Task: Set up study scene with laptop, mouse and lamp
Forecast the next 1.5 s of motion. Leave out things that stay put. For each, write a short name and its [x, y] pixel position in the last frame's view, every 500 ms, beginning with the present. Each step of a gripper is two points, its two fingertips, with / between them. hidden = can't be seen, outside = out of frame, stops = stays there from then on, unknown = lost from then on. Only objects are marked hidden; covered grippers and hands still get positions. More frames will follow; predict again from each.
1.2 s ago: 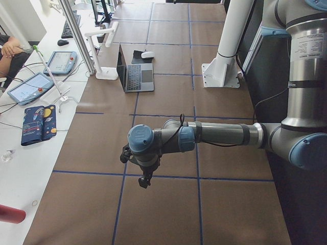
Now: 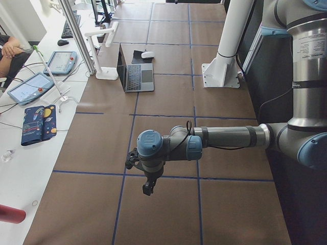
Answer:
robot's left gripper: [152, 191]/[160, 173] [153, 185]/[160, 167] [157, 188]/[163, 170] [161, 192]/[167, 174]

